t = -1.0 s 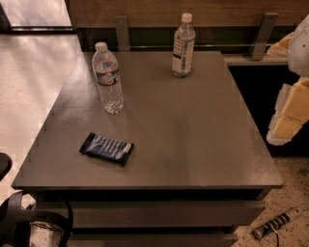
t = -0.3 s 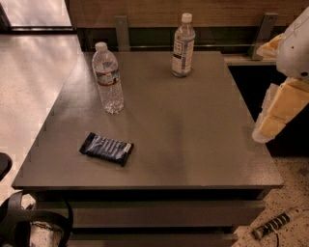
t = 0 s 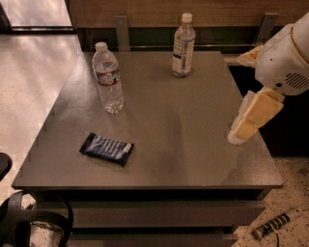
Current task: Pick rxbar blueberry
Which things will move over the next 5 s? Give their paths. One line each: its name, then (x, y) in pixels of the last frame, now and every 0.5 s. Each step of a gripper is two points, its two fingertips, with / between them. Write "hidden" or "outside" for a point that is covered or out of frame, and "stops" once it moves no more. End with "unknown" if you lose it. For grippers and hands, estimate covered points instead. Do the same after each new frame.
robot gripper: (232, 139)/(238, 59) (196, 152)/(214, 76) (155, 170)/(192, 98) (139, 172)/(180, 101) (125, 175)/(167, 106) (113, 179)/(154, 113) (101, 182)/(141, 121) (91, 170)/(126, 118) (90, 153)/(108, 129) (92, 149)/(103, 134) (95, 145)/(98, 139)

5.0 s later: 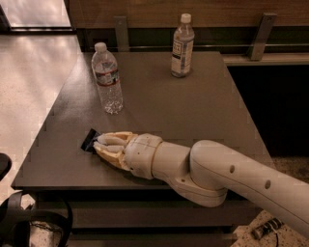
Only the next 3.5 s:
dark blue RXBAR snack bar: (107, 147) (107, 146) (107, 146) (108, 146) (108, 146) (106, 144) (99, 140) (99, 142)
robot gripper: (95, 145)/(98, 139) (95, 144)/(98, 139) (96, 144)/(98, 139) (96, 144)/(99, 139) (97, 144)/(99, 139) (97, 138)/(100, 133) (96, 122)/(98, 117) (109, 105)/(112, 101)

